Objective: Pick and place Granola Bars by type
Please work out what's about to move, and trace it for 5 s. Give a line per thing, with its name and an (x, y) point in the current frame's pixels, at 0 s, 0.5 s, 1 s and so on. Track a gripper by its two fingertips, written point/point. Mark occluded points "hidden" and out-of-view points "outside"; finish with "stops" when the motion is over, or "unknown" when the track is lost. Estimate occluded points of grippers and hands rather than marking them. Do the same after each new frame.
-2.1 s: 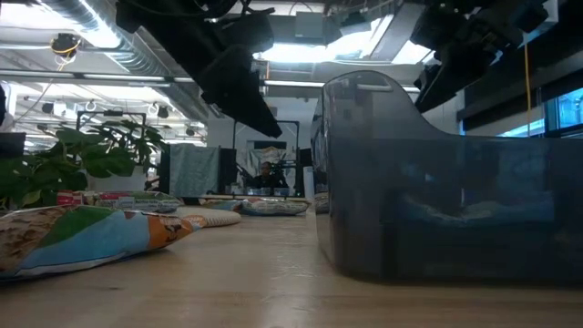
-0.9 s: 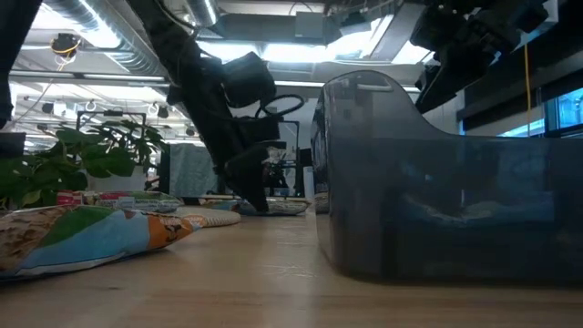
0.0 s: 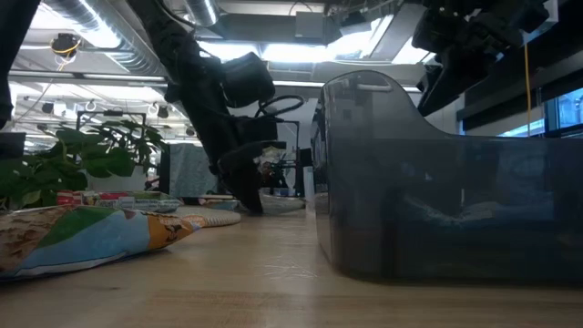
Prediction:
silver and green granola bar: (271, 204) (291, 120) (348, 113) hidden hidden hidden hidden hidden hidden hidden hidden
robot's left gripper: (258, 210)/(260, 211) (295, 130)/(297, 128) (350, 121)/(351, 119) (351, 161)/(352, 159) (352, 160)/(354, 157) (291, 122)/(293, 111) (198, 100)/(196, 83) (55, 105)/(48, 88) outside outside outside
robot's right gripper: (426, 108)/(416, 117) (427, 109)/(418, 118) (422, 114)/(415, 121) (424, 116)/(418, 123) (427, 119)/(421, 125) (429, 120)/(423, 127) (430, 120)/(423, 127) (431, 121)/(425, 128) (411, 106)/(406, 114) (407, 103)/(403, 112) (405, 101)/(401, 110)

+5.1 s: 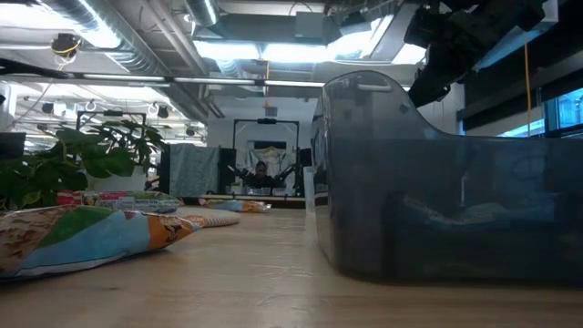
green and white granola bar: hidden hidden (122, 56) (242, 19) (315, 12) (326, 18) (328, 17) (357, 26) (407, 40) (462, 60) (464, 114)
robot's left gripper: outside outside (85, 99)/(87, 93) (259, 7)/(261, 3) outside (335, 3)/outside (335, 4)/outside (328, 17)/(333, 7) (270, 29)/(266, 9) outside outside
robot's right gripper: (405, 101)/(402, 110) (406, 102)/(402, 110) (398, 92)/(392, 100) (386, 23)/(371, 39) (341, 28)/(332, 42) (325, 24)/(318, 39) (323, 29)/(319, 36) (336, 47)/(332, 54) (442, 68)/(430, 81) (509, 98)/(490, 112) (520, 134)/(496, 147)

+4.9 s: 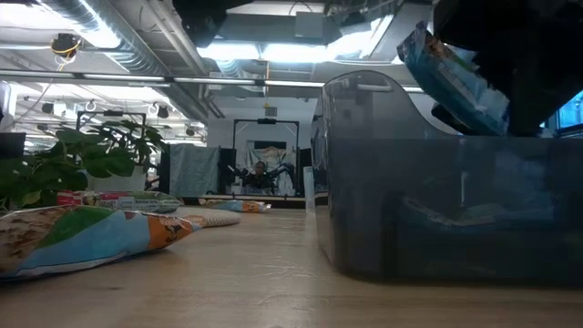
green and white granola bar: (461, 89) (478, 214) (478, 223) stops
blue and orange granola bar: hidden hidden hidden hidden hidden hidden hidden hidden (14, 139) (260, 15) (290, 9)
robot's left gripper: outside outside (174, 92)/(159, 40) (12, 150)/(9, 113) outside outside outside outside outside outside outside
robot's right gripper: (518, 135)/(497, 146) (532, 129)/(488, 153) (532, 131)/(485, 154) (526, 132)/(480, 154) (510, 135)/(468, 155) (509, 135)/(467, 155) (510, 136)/(467, 155) (518, 133)/(473, 154) (512, 130)/(468, 151) (403, 42)/(386, 57) outside/(341, 21)

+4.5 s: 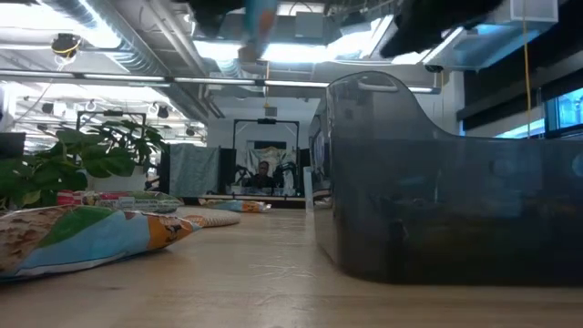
blue and orange granola bar: (260, 15) (290, 9) (320, 3) (320, 3) (320, 4) (326, 29) (345, 91) (360, 124) hidden hidden hidden
robot's left gripper: outside outside outside outside outside (313, 21)/(321, 12) (304, 55)/(312, 49) (282, 127)/(289, 123) (272, 138)/(279, 135) (265, 145)/(272, 142) (255, 152)/(263, 150)
robot's right gripper: (403, 42)/(386, 57) outside/(341, 21) outside/(322, 14) outside/(316, 5) outside/(317, 0) (324, 40)/(324, 43) (349, 103)/(350, 104) (366, 137)/(367, 138) (368, 166)/(369, 165) (366, 174)/(366, 173) (364, 174)/(366, 171)

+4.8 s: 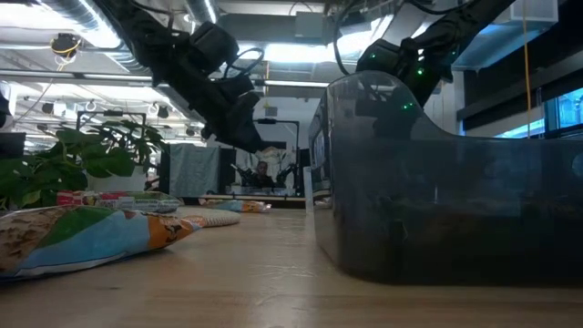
blue and orange granola bar: (235, 206) (235, 206) (235, 206) (235, 206) (235, 206) (237, 202) (249, 184) (280, 140) (291, 130) (294, 127) (294, 126)
robot's left gripper: (257, 151)/(264, 149) (251, 157)/(259, 155) (243, 165)/(254, 162) (237, 195)/(243, 195) (231, 211)/(236, 212) (232, 211)/(235, 212) (247, 192)/(248, 191) (284, 142)/(285, 141) (293, 134)/(294, 133) (298, 131)/(298, 130) (298, 131)/(299, 129)
robot's right gripper: (364, 174)/(365, 172) (364, 174)/(366, 172) (358, 170)/(362, 169) (357, 170)/(361, 168) (357, 170)/(361, 168) (357, 170)/(361, 168) (357, 170)/(361, 168) (341, 158)/(344, 157) (315, 131)/(317, 132) (309, 120)/(306, 120) (310, 118)/(306, 121)

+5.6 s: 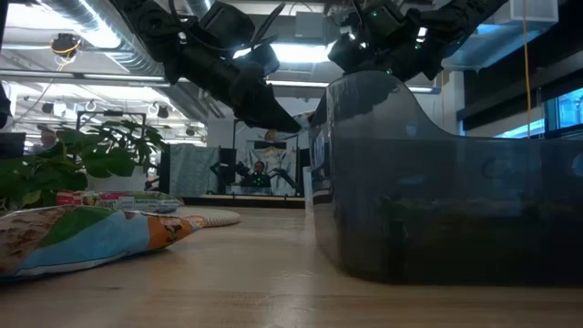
blue and orange granola bar: (294, 126) (320, 133) (346, 140) (366, 146) hidden hidden hidden hidden hidden hidden hidden
robot's left gripper: (298, 131)/(299, 130) (296, 134)/(298, 130) (270, 133)/(273, 130) (250, 150)/(256, 144) (224, 165)/(232, 157) (211, 163)/(217, 150) (198, 163)/(200, 148) (152, 178)/(164, 170) (138, 210)/(149, 209) (137, 213)/(148, 212) (141, 212)/(145, 212)
robot's right gripper: (310, 120)/(308, 121) (314, 128)/(312, 128) (332, 130)/(332, 129) (356, 162)/(356, 162) (355, 166)/(355, 166) (355, 166)/(355, 166) (367, 171)/(370, 166) stops

